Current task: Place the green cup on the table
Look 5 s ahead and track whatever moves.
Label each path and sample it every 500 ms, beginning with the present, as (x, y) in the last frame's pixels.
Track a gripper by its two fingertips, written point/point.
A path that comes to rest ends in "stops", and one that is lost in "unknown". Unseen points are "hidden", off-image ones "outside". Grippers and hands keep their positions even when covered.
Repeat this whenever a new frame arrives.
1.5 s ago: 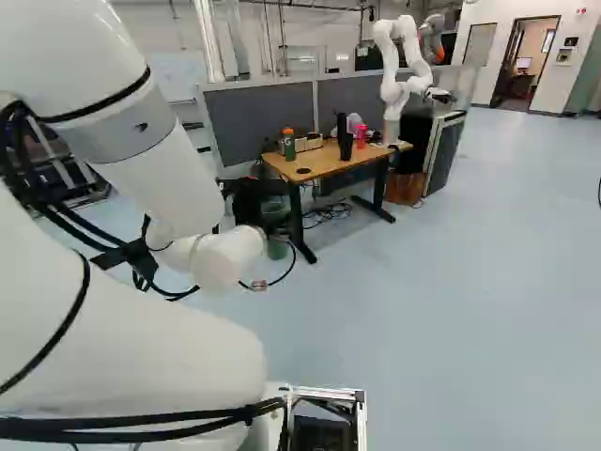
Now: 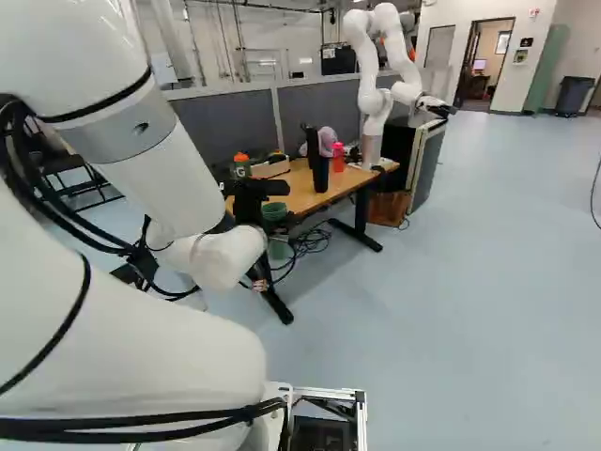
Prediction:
green cup: (276, 231) (278, 221) (279, 205) (281, 188) (284, 177) (287, 173) (288, 171) (289, 173) (289, 179) (288, 189) (288, 189)
left gripper: (267, 214)/(292, 220) (268, 203)/(293, 209) (271, 188)/(294, 193) (275, 172)/(297, 177) (278, 162)/(299, 166) (280, 159)/(301, 163) (281, 159)/(301, 163) (282, 161)/(301, 165) (283, 167)/(301, 172) (283, 176)/(301, 180) (275, 174)/(309, 180)
right gripper: (447, 116)/(457, 111) (470, 119)/(482, 115) (475, 120)/(486, 116) stops

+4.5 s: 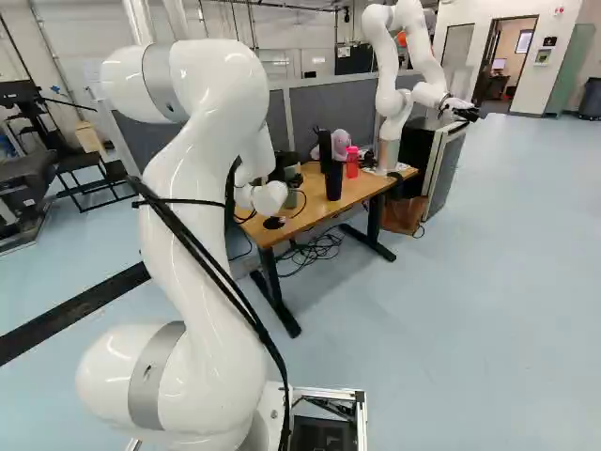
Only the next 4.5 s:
left gripper: (283, 176)/(301, 180) (275, 174)/(309, 180) (273, 172)/(306, 179) (270, 174)/(305, 181) (269, 179)/(306, 186) (267, 181)/(306, 189) (266, 183)/(306, 191) (263, 188)/(306, 195) (259, 198)/(306, 206) (255, 208)/(305, 216)

